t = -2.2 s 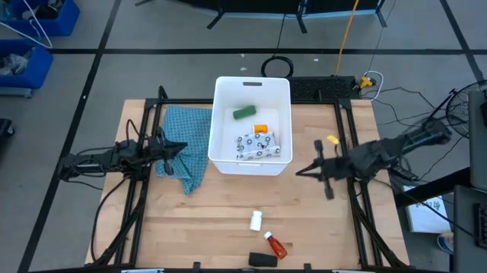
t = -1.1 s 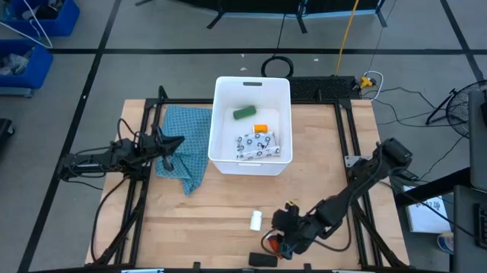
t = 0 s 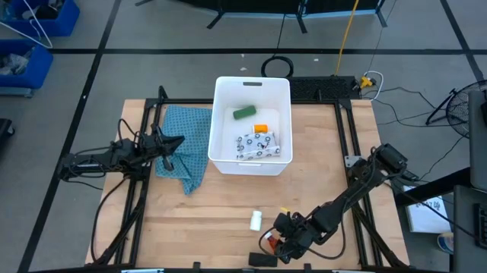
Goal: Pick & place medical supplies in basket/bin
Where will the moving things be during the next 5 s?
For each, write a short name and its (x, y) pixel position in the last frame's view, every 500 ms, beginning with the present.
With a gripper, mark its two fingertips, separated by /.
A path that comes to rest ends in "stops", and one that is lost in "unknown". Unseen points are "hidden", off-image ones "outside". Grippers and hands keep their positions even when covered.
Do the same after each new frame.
red bottle with white cap: (276, 246) (276, 246) (277, 244) (277, 228) (287, 204) (307, 181) (308, 152) (288, 108) (262, 99) (242, 125) (237, 131)
robot's right gripper: (274, 248)/(280, 239) (273, 252)/(279, 242) (278, 251)/(281, 243) (276, 234)/(277, 227) (291, 212)/(288, 204) (310, 184)/(307, 176) (314, 169)/(313, 161) (292, 103)/(295, 95) (252, 109)/(251, 103) (239, 127)/(238, 121) (236, 134)/(235, 129)

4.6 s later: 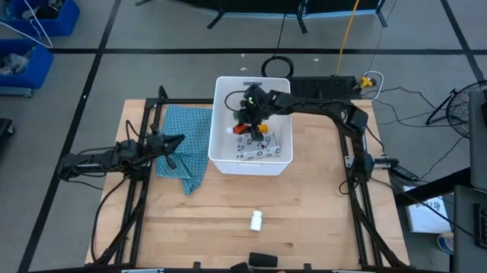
robot's left gripper: (184, 135)/(185, 137) (184, 136)/(185, 137) (184, 136)/(185, 138) (185, 137)/(186, 138) (185, 136)/(186, 138) (184, 135)/(185, 136) (184, 135)/(185, 136) (190, 151)/(190, 153) (226, 176)/(226, 178) (243, 199)/(243, 201) (249, 218)/(249, 220)
robot's right gripper: (238, 130)/(237, 125) (237, 135)/(235, 129) (236, 134)/(233, 123) (263, 116)/(261, 109) (300, 145)/(300, 144) (307, 158)/(307, 158) (305, 166)/(305, 166) stops

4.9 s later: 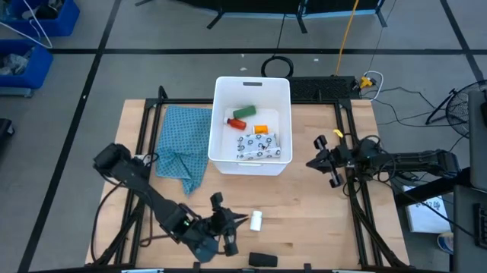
white pill bottle: (256, 221) (256, 221) (256, 221) (256, 221) (256, 221) (256, 221) (256, 221) (256, 221) (256, 218) (260, 198) (240, 184)
robot's left gripper: (248, 215)/(249, 217) (264, 227)/(265, 229) (268, 221)/(271, 228) (275, 218)/(280, 232) (266, 207)/(274, 220) (253, 210)/(265, 221) (248, 214)/(261, 223) (251, 215)/(263, 224) (255, 215)/(260, 222) (260, 192)/(264, 204) (246, 187)/(244, 202)

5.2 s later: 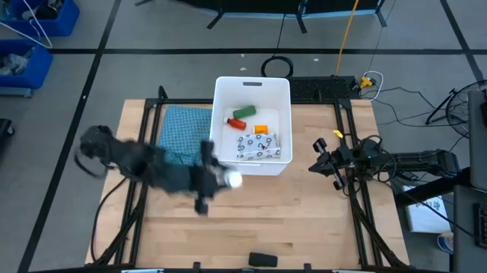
white pill bottle: (231, 179) (214, 145) (217, 118) (242, 116) hidden hidden (227, 133) stops
robot's left gripper: (238, 170)/(236, 184) (217, 130)/(215, 143) (217, 112)/(220, 123) (248, 106)/(249, 115) (243, 129)/(244, 137) (239, 132)/(240, 141) (242, 114)/(243, 130) (199, 136)/(199, 137) (199, 151)/(199, 151) (200, 153)/(200, 154) (200, 155)/(200, 155)
robot's right gripper: (309, 169)/(309, 169) (310, 170)/(310, 170) (324, 162)/(324, 162) (317, 152)/(317, 152) (315, 153)/(315, 153) (315, 153)/(315, 153) (316, 153)/(316, 153) (316, 152)/(316, 152) (313, 154)/(313, 154) (310, 155)/(310, 155) (297, 161)/(297, 161)

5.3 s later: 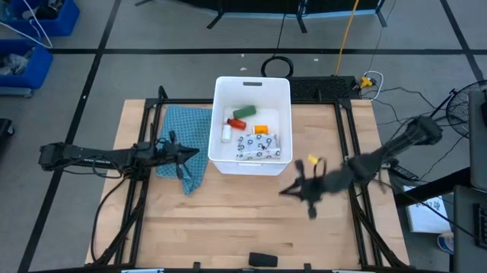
black bandage roll: (263, 260) (263, 260) (263, 260) (263, 258) (263, 256) (265, 254) (263, 254) (263, 230) (267, 191) (270, 153) (261, 139)
robot's left gripper: (199, 150)/(200, 151) (199, 147)/(199, 149) (197, 144)/(198, 145) (195, 139)/(196, 141) (197, 141)/(197, 143) stops
robot's right gripper: (281, 191)/(281, 191) (273, 247)/(269, 233) (271, 262)/(267, 248) (263, 265)/(261, 251) (261, 270)/(261, 255) (268, 264)/(268, 249) (267, 256)/(266, 249) (277, 235)/(274, 230) (298, 197)/(296, 192) (276, 166)/(276, 161) (258, 114)/(257, 110)

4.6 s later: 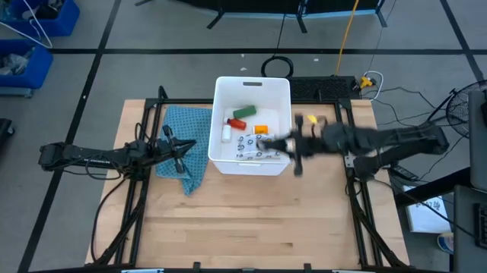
black bandage roll: (271, 145) (259, 138) (247, 131) (238, 133) (237, 140) stops
robot's left gripper: (196, 140)/(197, 142) (198, 143)/(198, 145) (198, 144)/(198, 145) (198, 144)/(198, 145) (198, 144)/(198, 145) (198, 144)/(199, 146) (197, 140)/(197, 142) (198, 137)/(198, 138) (205, 125)/(205, 125) (213, 125)/(213, 125) (222, 128)/(222, 128)
robot's right gripper: (272, 148)/(272, 143) (252, 114)/(252, 110) (238, 124)/(238, 120) (241, 132)/(240, 129) (240, 141)/(238, 137) (241, 137)/(238, 128) (243, 126)/(241, 115) (258, 121)/(258, 120) (298, 106)/(298, 106) (298, 116)/(298, 116) (290, 121)/(290, 121)

